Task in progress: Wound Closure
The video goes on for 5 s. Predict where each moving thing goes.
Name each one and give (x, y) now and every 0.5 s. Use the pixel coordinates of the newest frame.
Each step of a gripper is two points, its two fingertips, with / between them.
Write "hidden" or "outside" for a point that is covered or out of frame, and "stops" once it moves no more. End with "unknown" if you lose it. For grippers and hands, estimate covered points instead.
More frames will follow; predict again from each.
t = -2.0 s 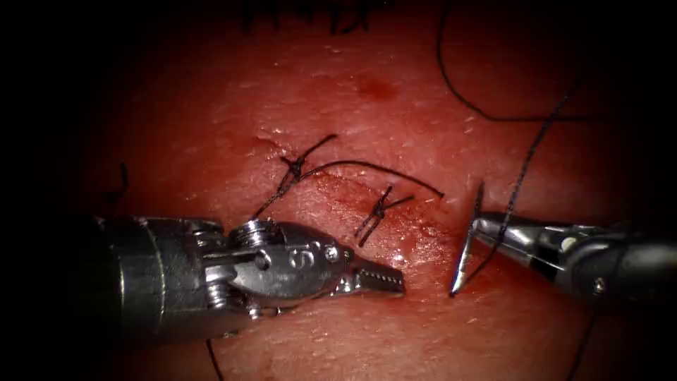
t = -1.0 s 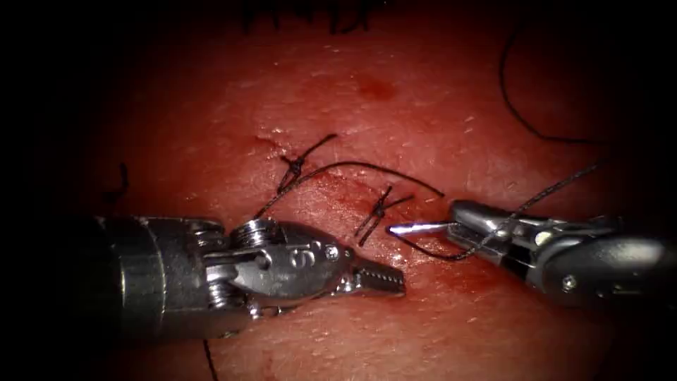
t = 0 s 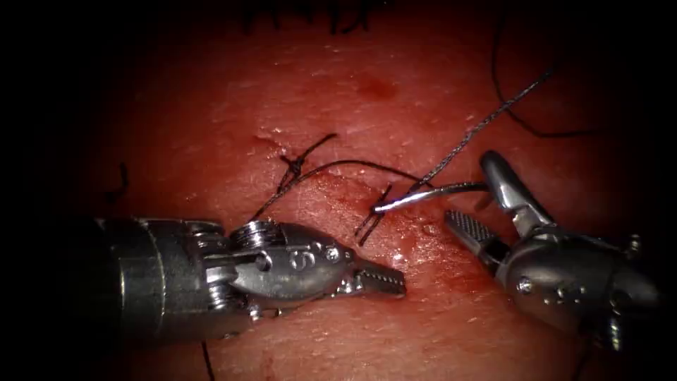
curved suture needle: (436, 194) (437, 203) (438, 213) (470, 190) (465, 205) (467, 199) (469, 197) (473, 196) (480, 193) (483, 198) (483, 202)
black suture thread: (511, 106) (516, 115) (520, 124) (518, 123) (514, 125) (509, 121) (504, 117) (498, 107) (498, 96) stops
left gripper: (403, 277)/(405, 292) (404, 278)/(406, 293) (404, 279)/(406, 294) (409, 280)/(411, 295) (427, 260)/(428, 271) (425, 280)/(425, 291) (416, 295)/(416, 305) (402, 300)/(402, 309) (396, 302)/(396, 312) stops
right gripper: (487, 155)/(446, 215) (472, 156)/(446, 198) (457, 157)/(445, 181) (454, 141)/(445, 167) (450, 158)/(439, 184) (454, 148)/(441, 173) (458, 139)/(443, 162) (466, 136)/(451, 152) (474, 141)/(461, 152) (476, 151)/(463, 160) (476, 158)/(462, 167)

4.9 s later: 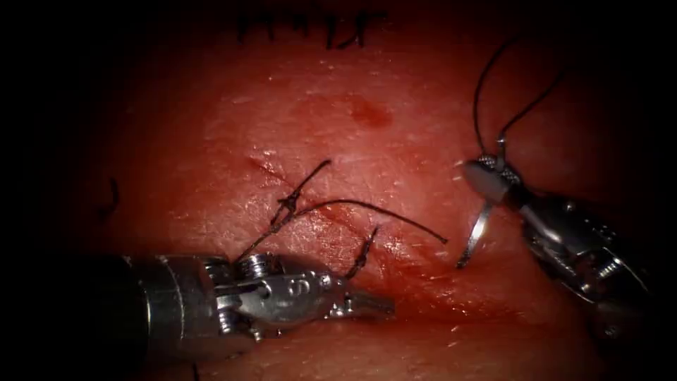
curved suture needle: (486, 202) (474, 209) (459, 236) (450, 242) (461, 243) (417, 234) (417, 228) (415, 207) (426, 187) (435, 167) (441, 154)
black suture thread: (502, 97) (500, 106) (499, 134) (491, 140) (509, 149) (415, 103) (423, 109) (436, 113) (460, 106) (471, 100) (480, 96)
left gripper: (394, 305)/(394, 313) (391, 307)/(391, 316) (391, 309)/(391, 317) (390, 312)/(390, 320) (388, 313)/(388, 322) (387, 310)/(386, 319) (387, 307)/(385, 317) (385, 305)/(384, 315) (380, 290)/(383, 313) (376, 250)/(389, 303) (385, 223)/(406, 295)
right gripper: (478, 159)/(464, 167) (466, 161)/(451, 172) (454, 175)/(430, 196) (446, 185)/(417, 210) (458, 187)/(429, 208) (391, 273)/(373, 290) (398, 276)/(374, 307) (453, 254)/(421, 308) (521, 231)/(490, 292) (525, 233)/(494, 299) (537, 225)/(505, 295)

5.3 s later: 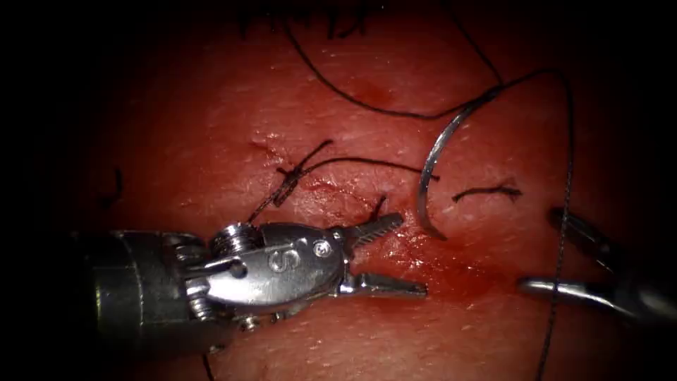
curved suture needle: (442, 152) (443, 150) (458, 154) (478, 165) (471, 175) (464, 184) (458, 193) (452, 201) (467, 187) (491, 163) (481, 170)
black suture thread: (483, 95) (486, 94) (498, 101) (513, 115) (511, 121) (509, 128) (505, 132) (499, 134) (515, 134) (544, 134) (552, 134)
left gripper: (402, 218)/(426, 291) (398, 199)/(426, 272) (423, 189)/(454, 244) (460, 199)/(470, 217) (458, 213)/(458, 231) (455, 226)/(446, 244) (451, 238)/(438, 254) (447, 249)/(433, 261) (452, 210)/(448, 249) (474, 146)/(490, 216) (496, 154)/(514, 196)
right gripper: (551, 213)/(519, 284) (548, 212)/(512, 283) (541, 217)/(504, 288) (533, 206)/(498, 280) (510, 175)/(485, 258) (488, 145)/(472, 235) (470, 134)/(461, 211) (456, 137)/(452, 186) (487, 118)/(484, 150) (535, 88)/(524, 115) (518, 75)/(492, 123)

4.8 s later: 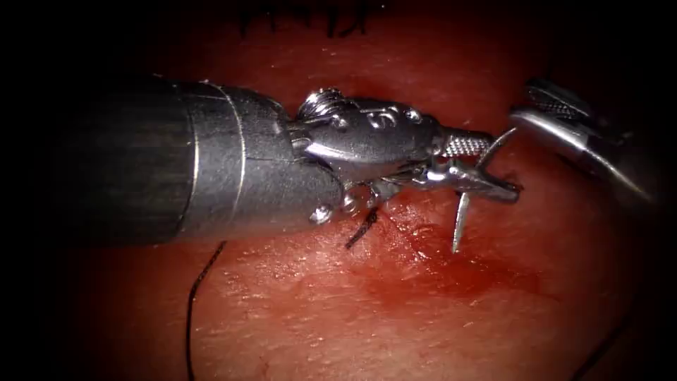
curved suture needle: (486, 166) (475, 175) (469, 181) (468, 187) (483, 192) (526, 174) (508, 177) (489, 179) (461, 225) (430, 258) (415, 262)
black suture thread: (550, 135) (555, 131) (554, 125) (552, 119) (565, 121) (580, 121) (562, 115) (543, 110) (537, 132) (523, 145) (510, 143)
left gripper: (493, 143)/(518, 195) (500, 172)/(508, 197) (501, 185)/(502, 201) (501, 190)/(502, 208) (494, 179)/(501, 221) (434, 122)/(459, 245) (433, 201)/(447, 298) (432, 280)/(435, 350) (416, 291)/(417, 356) (397, 287)/(397, 351) (385, 286)/(383, 347)
right gripper: (528, 86)/(512, 114) (504, 60)/(463, 135) (500, 48)/(449, 141) (501, 61)/(458, 140) (483, 113)/(473, 146) (526, 101)/(515, 131) (508, 111)/(496, 138) (489, 121)/(477, 146) (466, 168)/(454, 190) (441, 203)/(431, 225) (428, 210)/(418, 235)

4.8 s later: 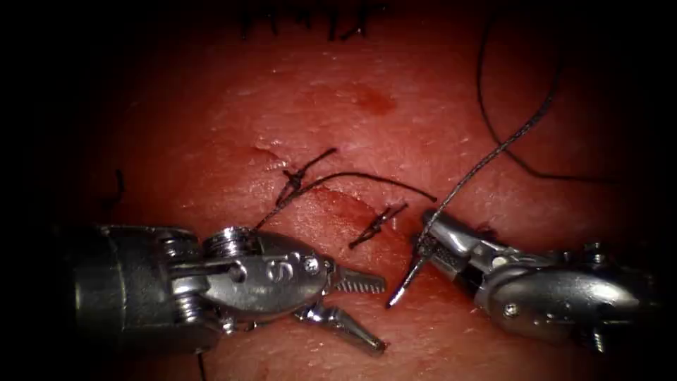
curved suture needle: (411, 269) (420, 251) (416, 242) (427, 242) (432, 246) (428, 245) (443, 233) (451, 228) (457, 227) (452, 229) (441, 230)
black suture thread: (509, 146) (512, 139) (503, 128) (507, 133) (509, 138) (504, 134) (518, 135) (520, 139) (517, 148) (520, 143) (531, 124)
left gripper: (385, 285)/(384, 348) (385, 288)/(382, 344) (385, 298)/(383, 322) (395, 297)/(393, 318) (402, 303)/(401, 323) (398, 308)/(397, 327) (396, 310)/(395, 329) (394, 311)/(393, 331) (392, 312)/(391, 333) stops
right gripper: (425, 215)/(417, 239) (433, 202)/(420, 228) (426, 193)/(414, 220) (437, 195)/(424, 221) (442, 198)/(428, 224) (438, 198)/(423, 224) (454, 190)/(436, 214) (459, 190)/(441, 213) (461, 191)/(443, 213) (457, 195)/(440, 215) (449, 201)/(436, 218)

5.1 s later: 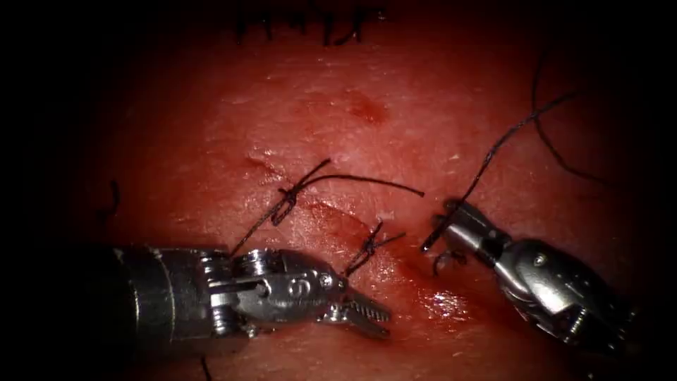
curved suture needle: (439, 231) (440, 228) (443, 228) (437, 232) (430, 237) (422, 238) (418, 239) (408, 254) (399, 291) (410, 306) (423, 280)
black suture thread: (533, 120) (532, 119) (531, 121) (528, 122) (524, 122) (518, 118) (514, 116) (508, 122) (519, 158) (539, 188) (531, 168)
right gripper: (447, 202)/(435, 219) (447, 204)/(435, 220) (448, 208)/(436, 223) (443, 216)/(431, 231) (436, 225)/(423, 240) (428, 230)/(415, 246) (424, 232)/(411, 248) (414, 246)/(401, 259) (413, 261)/(399, 283) (473, 273)/(459, 321) (551, 261)/(535, 332)

